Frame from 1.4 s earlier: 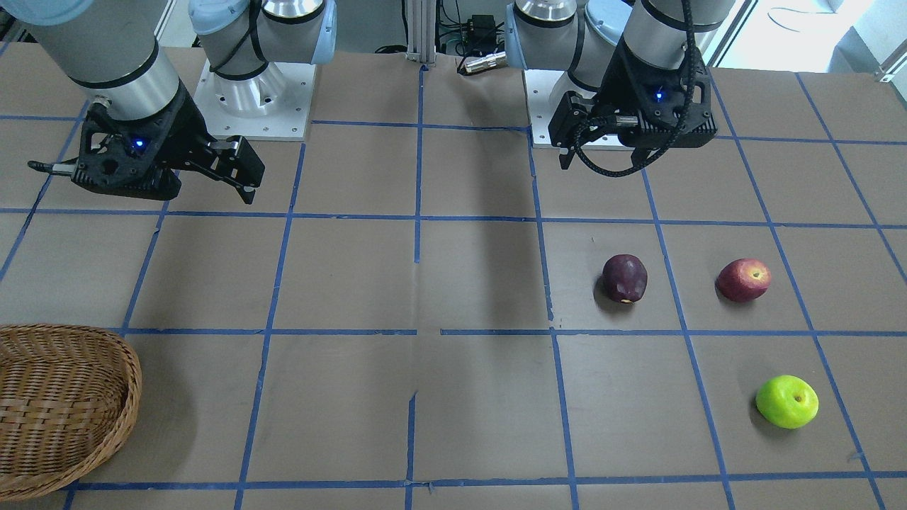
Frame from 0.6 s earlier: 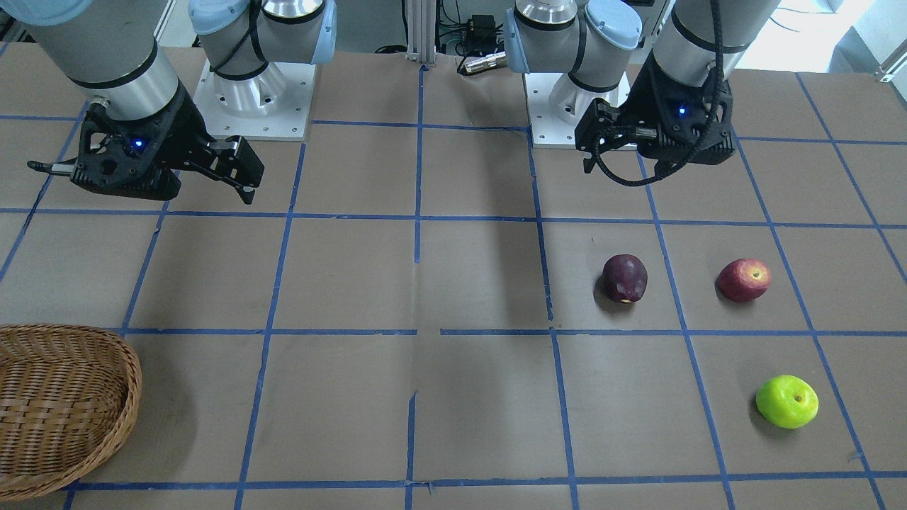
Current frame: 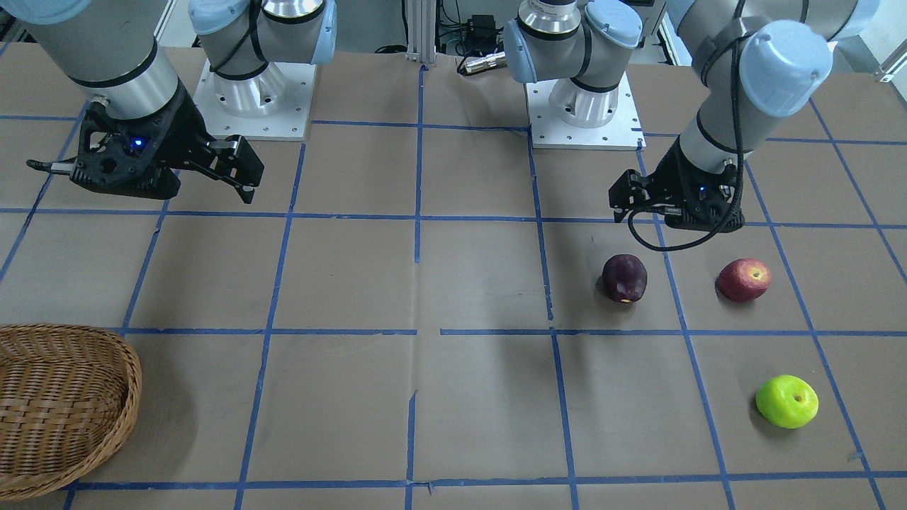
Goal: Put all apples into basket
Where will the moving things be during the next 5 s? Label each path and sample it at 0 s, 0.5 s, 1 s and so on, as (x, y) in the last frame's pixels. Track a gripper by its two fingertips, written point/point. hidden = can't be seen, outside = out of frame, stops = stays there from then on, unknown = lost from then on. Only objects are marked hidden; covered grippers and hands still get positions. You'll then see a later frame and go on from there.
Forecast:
dark purple apple: (624, 278) (624, 278) (624, 278) (614, 280) (551, 294) (487, 308) (440, 319) (431, 320) (422, 321) stops
robot's left gripper: (671, 224)/(616, 220) (654, 260)/(606, 257) (648, 268)/(602, 265) (642, 273)/(603, 271) (609, 284)/(569, 286) (512, 294)/(470, 301) (450, 305)/(408, 311) (442, 307)/(396, 313) (497, 303)/(442, 311) (620, 288)/(564, 289) (734, 276)/(680, 273)
robot's right gripper: (249, 199)/(181, 191) (248, 199)/(180, 192) (248, 199)/(181, 191) (247, 199)/(179, 192) (248, 199)/(181, 192) (250, 200)/(182, 193) (251, 200)/(184, 193) (252, 205)/(187, 197) (267, 240)/(203, 234) (350, 275)/(289, 279) (407, 295)/(351, 305)

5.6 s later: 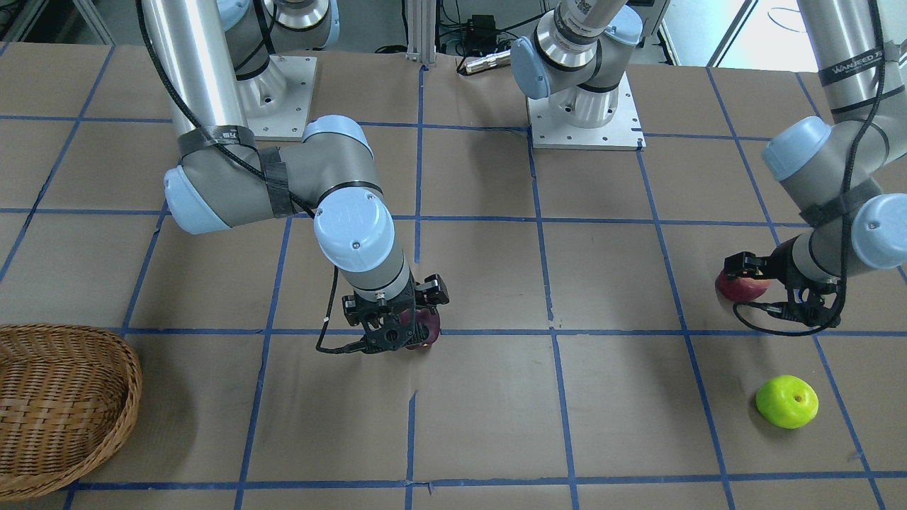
dark purple apple: (417, 322) (417, 322) (396, 325) (322, 338) (249, 350) (146, 360) (3, 367) hidden hidden hidden hidden
red apple: (743, 279) (744, 281) (732, 283) (684, 286) (635, 289) (557, 295) (439, 307) (433, 309) (426, 310) stops
robot's left gripper: (781, 282)/(729, 274) (772, 282)/(723, 272) (765, 283)/(719, 275) (753, 287)/(715, 280) (690, 286)/(649, 282) (580, 290)/(540, 294) (464, 308)/(423, 309) (450, 306)/(401, 309) (529, 302)/(475, 303) (700, 325)/(639, 321) (812, 370)/(752, 362)
robot's right gripper: (430, 309)/(378, 321) (436, 315)/(386, 327) (436, 317)/(386, 327) (430, 322)/(388, 328) (360, 333)/(311, 336) (164, 349)/(106, 351) (24, 364)/outside outside outside outside (67, 376)/outside

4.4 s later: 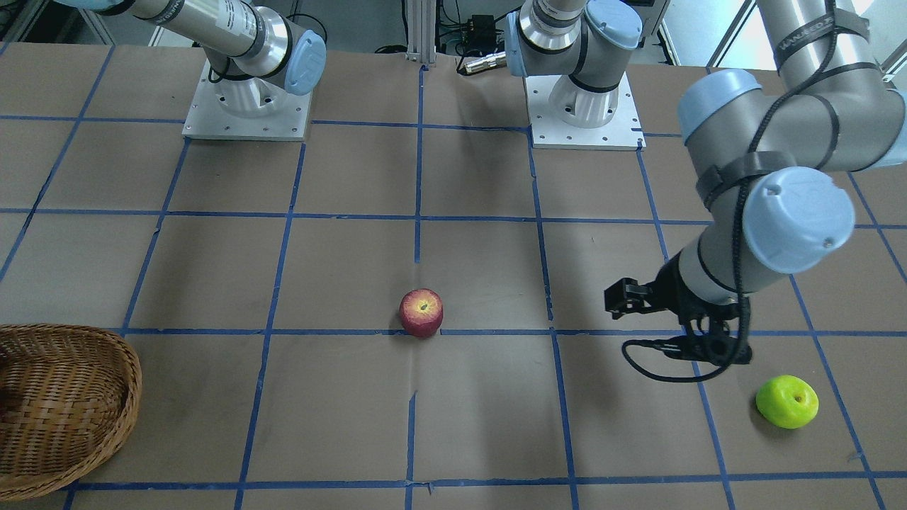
red apple: (421, 312) (421, 312) (421, 312) (421, 312) (421, 312) (421, 312) (421, 312) (365, 319) (234, 336) (117, 354) (81, 369)
green apple: (787, 401) (787, 401) (787, 401) (774, 394) (745, 378) (717, 362) (655, 346) (573, 331) (495, 320) (428, 310) (426, 311)
robot's left gripper: (675, 318)/(615, 314) (804, 367)/(743, 359) (822, 394)/(765, 385) (809, 415)/(755, 406) (801, 412)/(753, 403) (753, 385)/(704, 375) (673, 353)/(625, 350) (590, 343)/(542, 344) (504, 326)/(458, 329) (451, 319)/(406, 322) (448, 315)/(396, 321)
robot's right gripper: outside (41, 378)/outside (260, 363)/(197, 356) (413, 329)/(358, 313) (438, 309)/(389, 293) (444, 314)/(396, 298) (446, 317)/(400, 302) (436, 321)/(397, 308) (318, 349)/(275, 331) (136, 355)/(86, 342) (49, 374)/outside

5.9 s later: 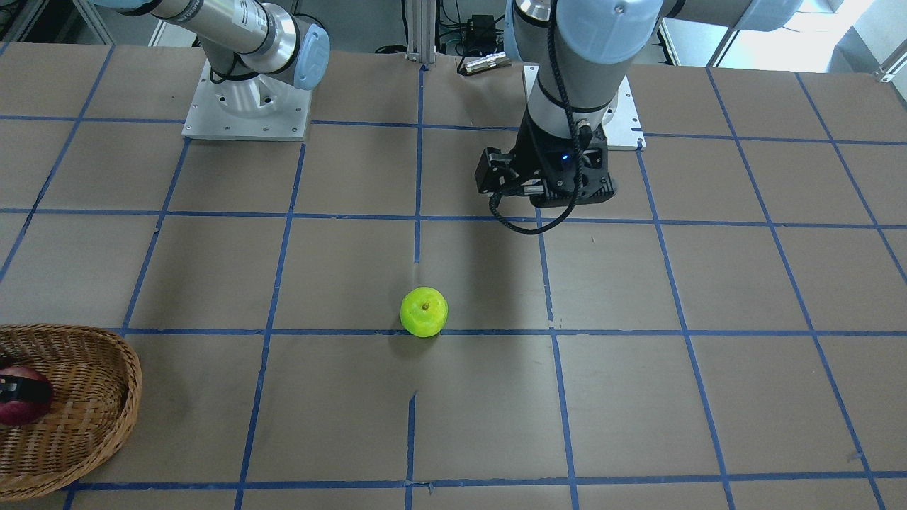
green apple: (424, 312) (424, 312) (424, 312) (424, 312) (424, 312) (424, 312) (424, 312) (424, 312) (424, 314) (411, 317) (324, 335)
robot's left gripper: (554, 199)/(495, 205) (618, 167)/(553, 166) (632, 165)/(566, 164) stops
robot's right gripper: (42, 395)/outside (46, 391)/outside (62, 356)/outside (242, 337)/(181, 324) (389, 302)/(331, 287) (442, 312)/(389, 297) (449, 316)/(398, 301) (444, 310)/(395, 295) (446, 316)/(398, 302) (446, 319)/(404, 307) (408, 333)/(361, 318)

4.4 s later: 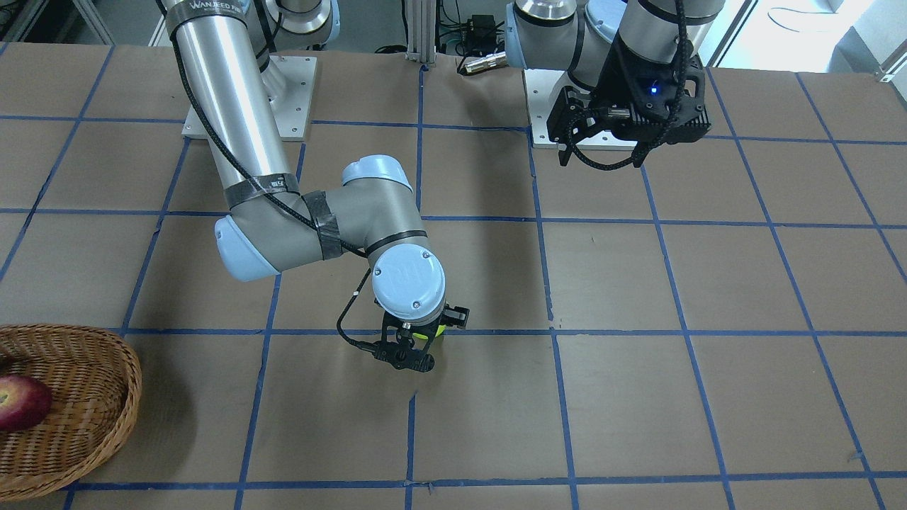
green apple: (424, 315) (337, 333) (240, 349) (118, 361) (68, 372) (72, 383) (77, 394) stops
robot's right gripper: (447, 318)/(403, 306) (423, 330)/(378, 315) (256, 360)/(203, 343) (112, 366)/(55, 353) (91, 377)/(38, 366) (94, 395)/(43, 385) (96, 391)/(37, 380) (81, 345)/(13, 334) (134, 233)/(59, 222) (234, 191)/(162, 178) (249, 179)/(178, 170)

